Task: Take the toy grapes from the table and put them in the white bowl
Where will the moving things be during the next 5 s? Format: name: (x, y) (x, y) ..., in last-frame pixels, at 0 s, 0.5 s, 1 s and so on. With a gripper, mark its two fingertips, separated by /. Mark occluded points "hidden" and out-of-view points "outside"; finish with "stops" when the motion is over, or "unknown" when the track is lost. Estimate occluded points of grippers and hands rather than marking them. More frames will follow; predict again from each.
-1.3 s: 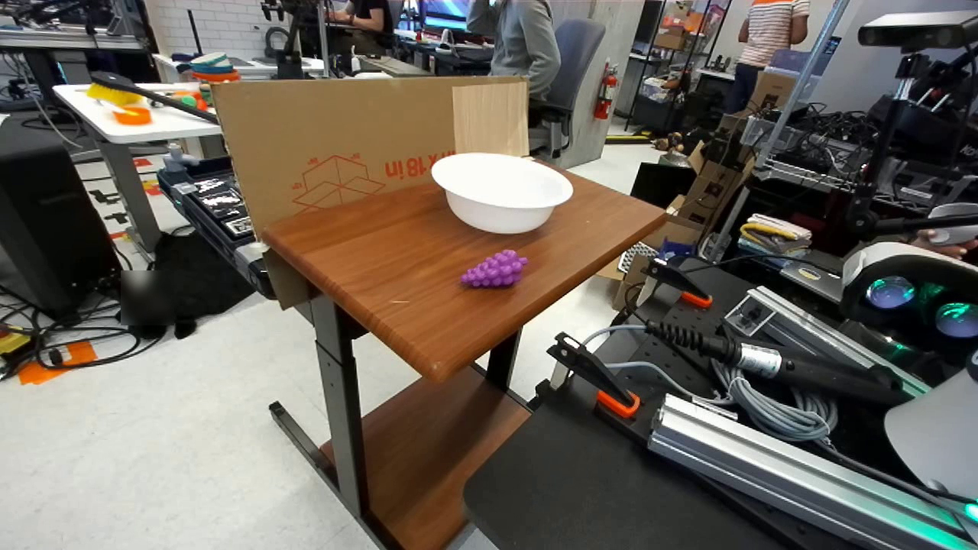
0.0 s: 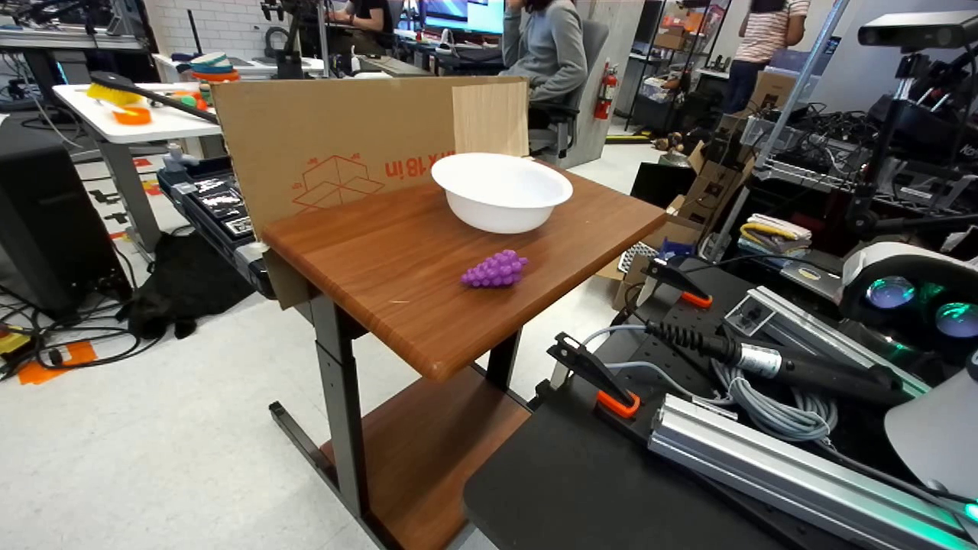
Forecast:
gripper: (693, 8)/(755, 15) (604, 68)/(605, 86) (605, 78)/(608, 98) (574, 94)/(585, 121) (505, 119)/(506, 156) (497, 145)/(499, 184) (496, 178)/(501, 219) (485, 209)/(488, 248) (469, 221)/(474, 263) (489, 227)/(494, 270) (502, 227)/(506, 269)

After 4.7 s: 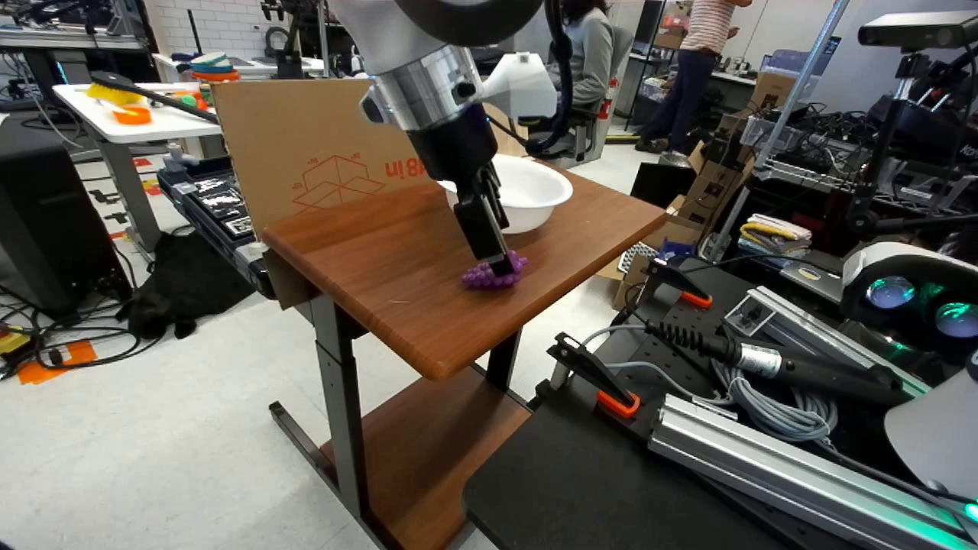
purple toy grapes: (495, 270) (495, 270) (495, 270) (495, 270) (496, 271) (498, 273) (510, 267) (549, 212) (537, 196) (512, 191) (489, 207)
gripper: (501, 226)/(505, 268) (500, 228)/(504, 270) (452, 245)/(459, 296) (454, 248)/(461, 299) (479, 258)/(486, 307) (493, 269)/(496, 297) (503, 267)/(506, 289) (549, 218)/(544, 234) (552, 154)/(540, 160) (515, 197)/(501, 204) (501, 213)/(478, 224)

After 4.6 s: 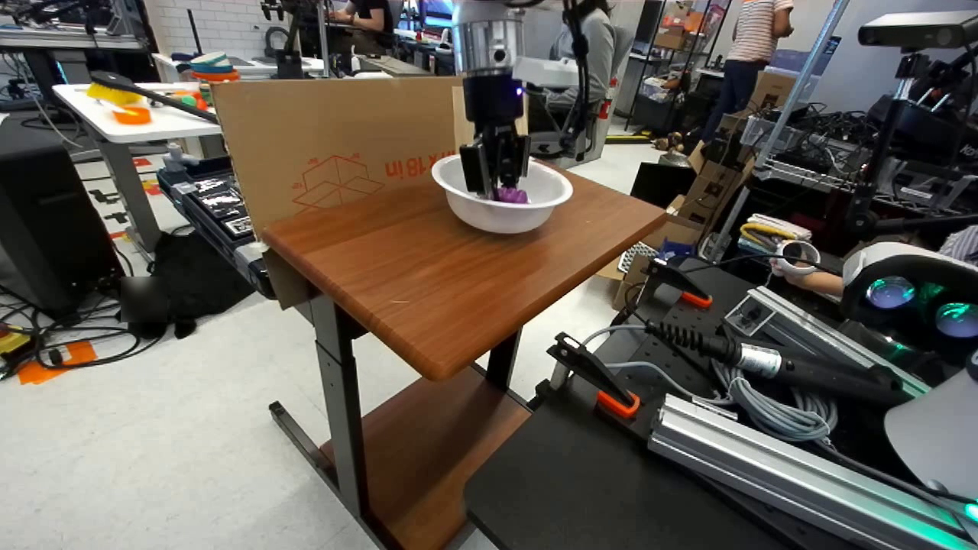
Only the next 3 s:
purple toy grapes: (504, 196) (486, 210) (486, 212) (488, 215) hidden hidden hidden
gripper: (510, 209)/(497, 217) (501, 212)/(476, 223) (504, 208)/(474, 221) (510, 204)/(480, 219) (525, 193)/(495, 208) (546, 187)/(520, 203) (548, 189)/(523, 205)

